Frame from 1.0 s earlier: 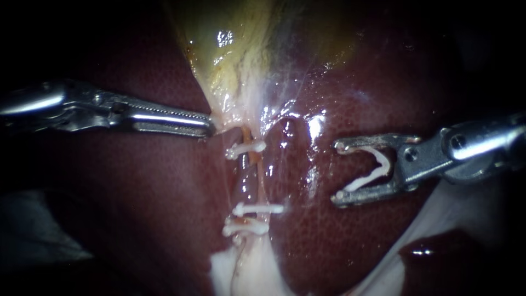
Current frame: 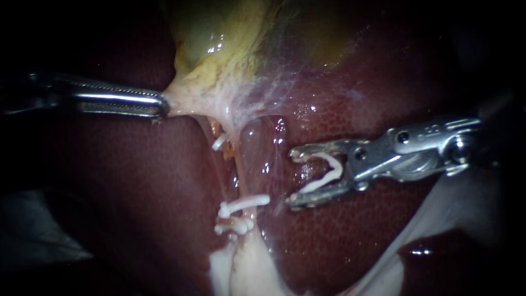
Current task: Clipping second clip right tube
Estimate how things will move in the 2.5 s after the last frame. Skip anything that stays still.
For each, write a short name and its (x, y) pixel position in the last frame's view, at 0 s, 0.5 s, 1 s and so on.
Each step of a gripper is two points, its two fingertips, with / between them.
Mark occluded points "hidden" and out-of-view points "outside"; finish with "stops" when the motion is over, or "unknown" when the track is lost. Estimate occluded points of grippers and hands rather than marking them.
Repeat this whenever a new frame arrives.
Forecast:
white surgical clip: (321, 173) (278, 179) (251, 194) (243, 201) (235, 208) (229, 214)
right gripper: (291, 154)/(288, 202) (251, 163)/(248, 203) (225, 180)/(221, 215) (215, 188)/(215, 225) (205, 195)/(209, 234) (197, 201)/(205, 241)

